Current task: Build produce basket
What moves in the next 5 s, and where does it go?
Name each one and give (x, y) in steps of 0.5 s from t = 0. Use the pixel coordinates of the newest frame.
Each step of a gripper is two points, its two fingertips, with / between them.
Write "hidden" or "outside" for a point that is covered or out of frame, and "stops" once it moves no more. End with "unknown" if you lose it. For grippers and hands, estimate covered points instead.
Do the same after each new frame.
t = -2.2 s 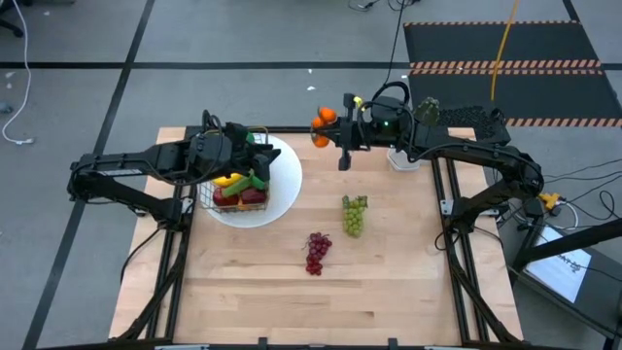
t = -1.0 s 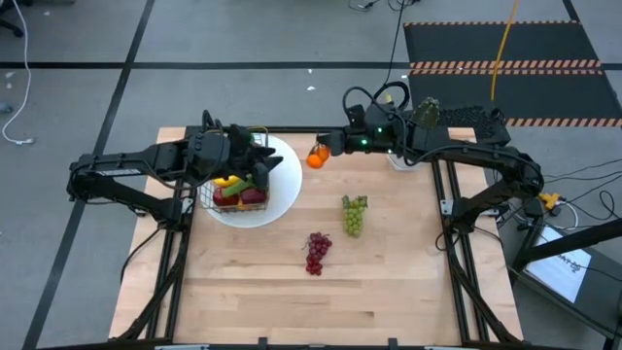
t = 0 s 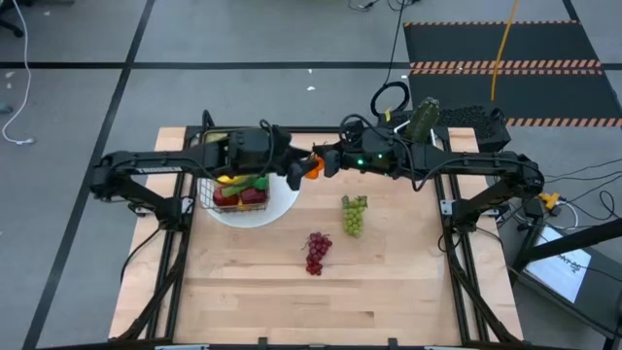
small orange cluster: (313, 166) (313, 162) (313, 158) (264, 151) (246, 150) (247, 154) stops
robot's left gripper: (311, 153)/(318, 163) (318, 150)/(321, 154) (313, 152)/(314, 153) (257, 140)/(258, 140) (252, 142)/(252, 142) (245, 147)/(251, 152) (241, 130)/(250, 137) (247, 151)/(252, 156) (260, 177)/(264, 184) (289, 184)/(293, 191) (301, 190)/(306, 195)
robot's right gripper: (314, 148)/(314, 148) (312, 148)/(312, 148) (328, 131)/(333, 126) (362, 139)/(370, 129) (359, 141)/(367, 132) (358, 129)/(367, 125) (341, 162)/(350, 156) (343, 188)/(353, 180) (345, 198)/(351, 186) (347, 194)/(349, 182) (343, 217)/(342, 208)

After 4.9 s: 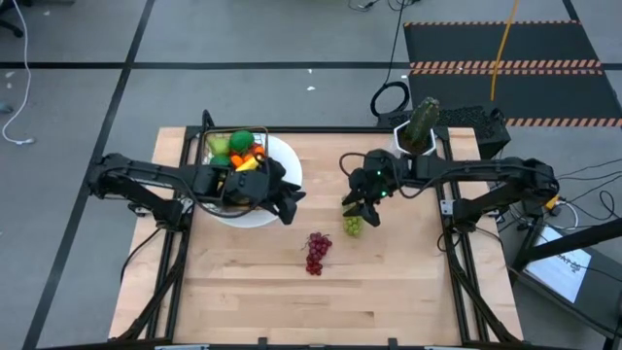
red grape bunch: (317, 253) (317, 253) (317, 253) (317, 253) (317, 253) (317, 253) (314, 245) (301, 221) (288, 196) (271, 191) (253, 190)
robot's left gripper: (301, 188)/(306, 194) (308, 198)/(314, 205) (322, 210)/(331, 225) (330, 224)/(335, 235) (325, 232)/(328, 240) (326, 233)/(327, 236) (326, 225)/(326, 225) (318, 201)/(318, 201) (298, 179)/(298, 179) (265, 177)/(265, 177) (251, 174)/(251, 174)
robot's right gripper: (343, 214)/(343, 205) (347, 223)/(346, 214) (350, 220)/(349, 210) (351, 211)/(350, 201) (350, 206)/(350, 196) (350, 204)/(349, 194) (350, 204)/(349, 194) (349, 202)/(349, 192) (346, 207)/(345, 201) (339, 209)/(339, 209) (340, 214)/(340, 214)

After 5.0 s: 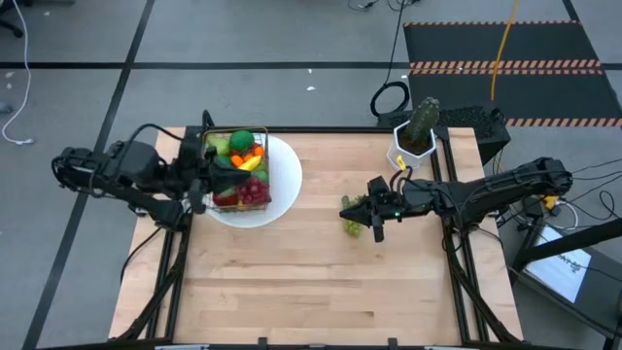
red grape bunch: (254, 191) (243, 178) (228, 176) (228, 185) (228, 190) (229, 185) (230, 180) (232, 181) (235, 190) stops
robot's left gripper: (252, 175)/(252, 175) (241, 158)/(241, 158) (227, 152)/(227, 152) (227, 167)/(227, 167) (228, 167)/(228, 167) (228, 165)/(228, 166) (228, 166)/(228, 166) (232, 168)/(232, 168) (233, 172)/(233, 173) (234, 178)/(234, 179) (234, 178)/(233, 178)

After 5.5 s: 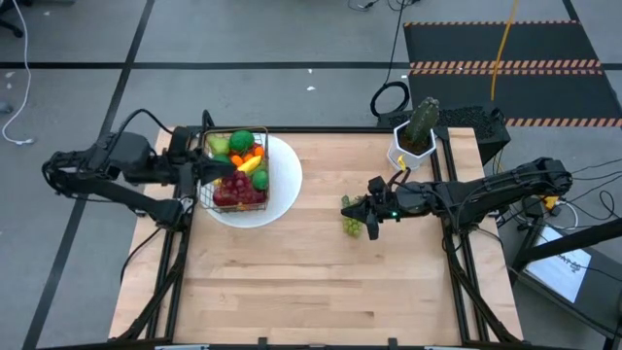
red grape bunch: (241, 188) (232, 165) (227, 171) (214, 179) (202, 186) (207, 192) (217, 188) stops
robot's left gripper: (239, 167)/(239, 167) (233, 150)/(233, 150) (227, 153)/(228, 154) (203, 178)/(204, 178) (202, 176)/(202, 176) (200, 179)/(201, 180) (226, 167)/(227, 169) (229, 161)/(237, 166) (228, 147)/(233, 150) (232, 163)/(236, 167) (241, 172)/(245, 177)
robot's right gripper: (342, 212)/(342, 212) (342, 212)/(342, 212) (343, 213)/(343, 213) (343, 213)/(343, 213) (343, 213)/(343, 213) (343, 213)/(343, 213) (343, 213)/(343, 213) (343, 213)/(343, 213) (349, 200)/(349, 200) (350, 190)/(352, 189) (346, 199)/(348, 196)

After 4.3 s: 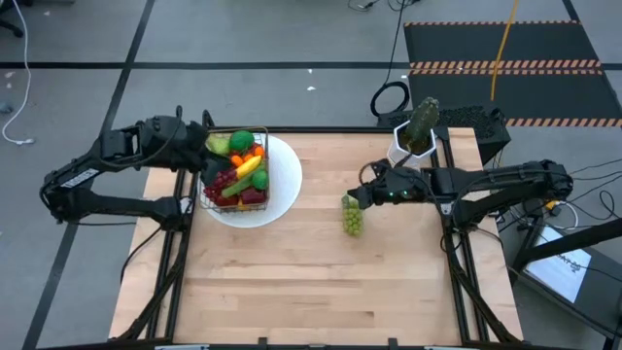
robot's left gripper: (229, 160)/(233, 164) (239, 168)/(243, 174) (242, 170)/(247, 175) stops

